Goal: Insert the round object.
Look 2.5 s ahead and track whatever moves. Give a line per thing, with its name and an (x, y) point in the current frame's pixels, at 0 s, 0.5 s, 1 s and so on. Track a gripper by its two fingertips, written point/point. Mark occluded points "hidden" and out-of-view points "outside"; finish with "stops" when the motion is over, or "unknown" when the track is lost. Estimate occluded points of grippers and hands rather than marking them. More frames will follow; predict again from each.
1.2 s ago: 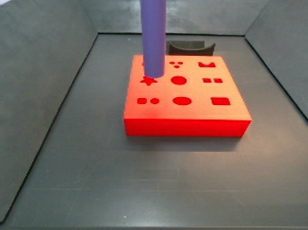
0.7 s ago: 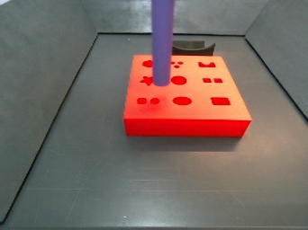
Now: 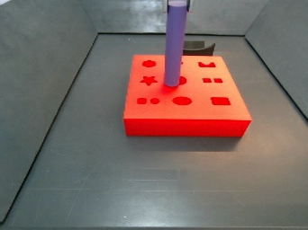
purple cylinder peg: (175, 45) (176, 44) (180, 44) (183, 44) (182, 52) (182, 60)
gripper: (168, 12)/(188, 11) (170, 12)/(190, 11) (173, 12)/(193, 12) (177, 13)/(197, 12) (177, 22)/(196, 21) (177, 31)/(195, 30)

